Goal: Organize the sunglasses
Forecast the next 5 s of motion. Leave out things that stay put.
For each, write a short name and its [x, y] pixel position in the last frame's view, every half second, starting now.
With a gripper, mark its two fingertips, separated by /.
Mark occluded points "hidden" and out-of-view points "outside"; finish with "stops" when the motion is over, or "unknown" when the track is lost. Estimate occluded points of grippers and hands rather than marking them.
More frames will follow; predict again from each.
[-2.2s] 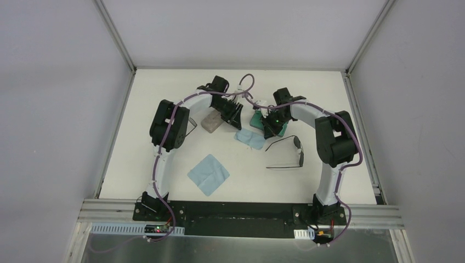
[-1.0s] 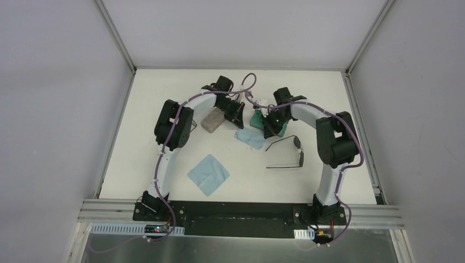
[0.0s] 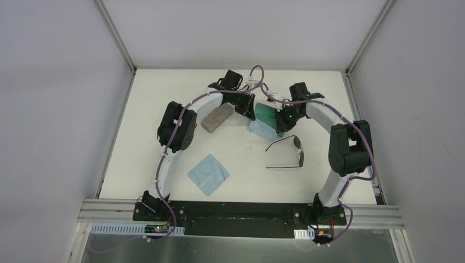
folded light blue cloth: [262, 130] [265, 127] [266, 126] [268, 125] [267, 123] stops
robot's left gripper: [255, 119]/[255, 119] [258, 115]/[258, 115] [258, 114]/[258, 114] [259, 114]/[259, 114] [257, 112]/[258, 113] [257, 111]/[260, 114] [257, 107]/[261, 111] [246, 107]/[252, 111] [221, 98]/[227, 102] [195, 89]/[203, 93] [193, 96]/[201, 100]
robot's right gripper: [277, 132]/[277, 132] [281, 128]/[281, 128] [283, 123]/[283, 123] [283, 123]/[283, 123] [284, 125]/[285, 124] [281, 126]/[284, 124] [279, 126]/[281, 124] [274, 122]/[277, 119] [268, 115]/[271, 112] [266, 120]/[268, 118] [264, 124]/[265, 123]

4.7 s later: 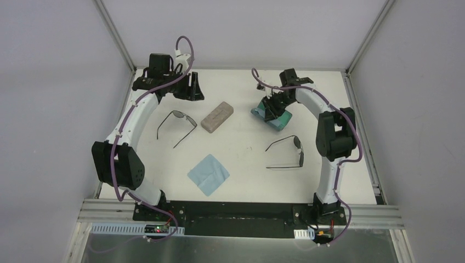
folded light blue cloth: [267, 120] [267, 120] [267, 120] [267, 120] [267, 120] [262, 125] [252, 134] [242, 136] [236, 136] stops
green-lined glasses case: [272, 114] [272, 114] [272, 114] [272, 114] [272, 114] [266, 120] [255, 128] [244, 131] [237, 131] [232, 131] [232, 131]
robot's left gripper: [193, 94]/[202, 99] [193, 96]/[201, 100] [193, 97]/[201, 101] [192, 99]/[201, 103] [191, 100]/[200, 104] [191, 100]/[200, 104] [189, 102]/[198, 105] [185, 102]/[194, 105] [181, 101]/[190, 104] [183, 101]/[191, 104] [206, 97]/[213, 103]
robot's right gripper: [265, 121]/[267, 119] [263, 128]/[264, 128] [261, 121]/[262, 120] [265, 119]/[267, 116] [264, 122]/[267, 119] [261, 127]/[261, 127] [254, 137]/[254, 137] [248, 143]/[248, 143] [236, 140]/[236, 140] [237, 134]/[236, 130] [298, 128]/[301, 126]

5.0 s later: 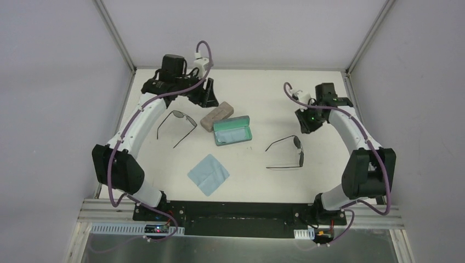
dark-lensed aviator sunglasses: [288, 152] [288, 152] [276, 150] [273, 149] [274, 148] [274, 147] [276, 141] [268, 128] [255, 127] [249, 124] [253, 121]
robot's left gripper: [209, 97]/[216, 104] [235, 107]/[242, 115] [240, 105]/[249, 110] [216, 88]/[227, 93] [195, 84]/[206, 88] [182, 87]/[193, 89] [182, 88]/[192, 90] [205, 94]/[211, 97] [236, 114]/[239, 117] [249, 123]/[251, 125] [246, 117]/[249, 120]
robot's right gripper: [302, 132]/[304, 130] [312, 148]/[313, 148] [291, 158]/[292, 157] [279, 139]/[280, 136] [288, 148]/[285, 145] [288, 151]/[286, 148] [290, 152]/[290, 152] [277, 140]/[277, 140] [257, 139]/[257, 139] [253, 134]/[253, 134] [256, 130]/[256, 130]

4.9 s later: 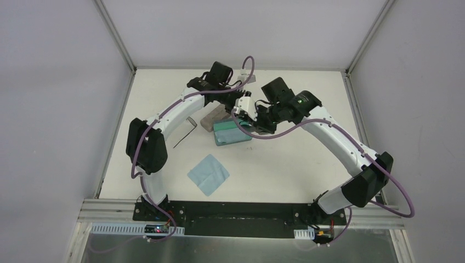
dark-lensed aviator sunglasses: [253, 121] [258, 121] [253, 123] [250, 121] [255, 134] [260, 164] [258, 164] [258, 165] [258, 165] [258, 164] [254, 156]
robot's left gripper: [249, 119]/[251, 122] [216, 73]/[221, 76] [244, 108]/[247, 110] [245, 123]/[247, 125] [231, 122]/[235, 125] [187, 102]/[195, 103] [183, 103]/[192, 104] stops
robot's right gripper: [257, 130]/[257, 130] [258, 130]/[258, 130] [252, 133]/[252, 133] [249, 128]/[249, 128] [254, 139]/[254, 139] [260, 166]/[260, 166] [256, 160]/[256, 155] [262, 160]/[267, 146] [258, 166]/[265, 152] [261, 164]/[265, 154] [260, 159]/[263, 152]

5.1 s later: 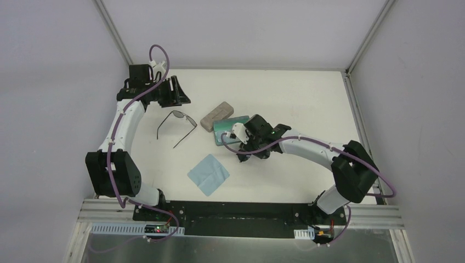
dark-lensed aviator sunglasses: [254, 154] [238, 138] [235, 134] [235, 134] [235, 134] [235, 134] [234, 134] [233, 134] stops
robot's left gripper: [180, 102]/[188, 102] [177, 103]/[185, 103] [175, 103]/[183, 103] [175, 103]/[183, 103] [180, 111]/[188, 111] [208, 111]/[215, 115] [219, 116]/[223, 122] [224, 121]/[226, 127] [226, 124]/[228, 129] stops
robot's right gripper: [255, 153]/[258, 146] [239, 136]/[241, 129] [236, 131]/[237, 128] [235, 133]/[236, 131] [253, 131]/[255, 128] [261, 142]/[262, 141] [256, 147]/[257, 147] [248, 140]/[248, 140] [245, 139]/[246, 139] [244, 138]/[248, 139] [241, 138]/[241, 138]

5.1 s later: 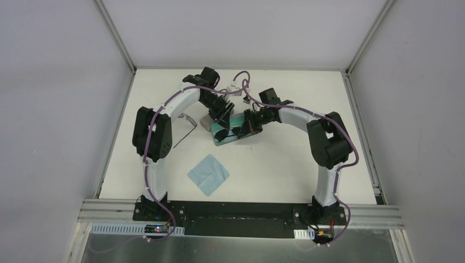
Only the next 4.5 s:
robot's left gripper: [228, 124]/[229, 129] [228, 124]/[229, 129] [228, 124]/[230, 128] [226, 120]/[230, 126] [214, 111]/[220, 112] [215, 114]/[221, 114] [216, 114]/[221, 114] [219, 115]/[224, 116] [222, 119]/[227, 119] [223, 119]/[227, 119]
robot's right gripper: [238, 137]/[238, 137] [240, 136]/[240, 136] [240, 139]/[240, 139] [253, 131]/[253, 131] [227, 135]/[227, 135] [229, 139]/[229, 139] [230, 143]/[230, 143] [229, 141]/[229, 141] [227, 139]/[227, 139] [225, 137]/[225, 137]

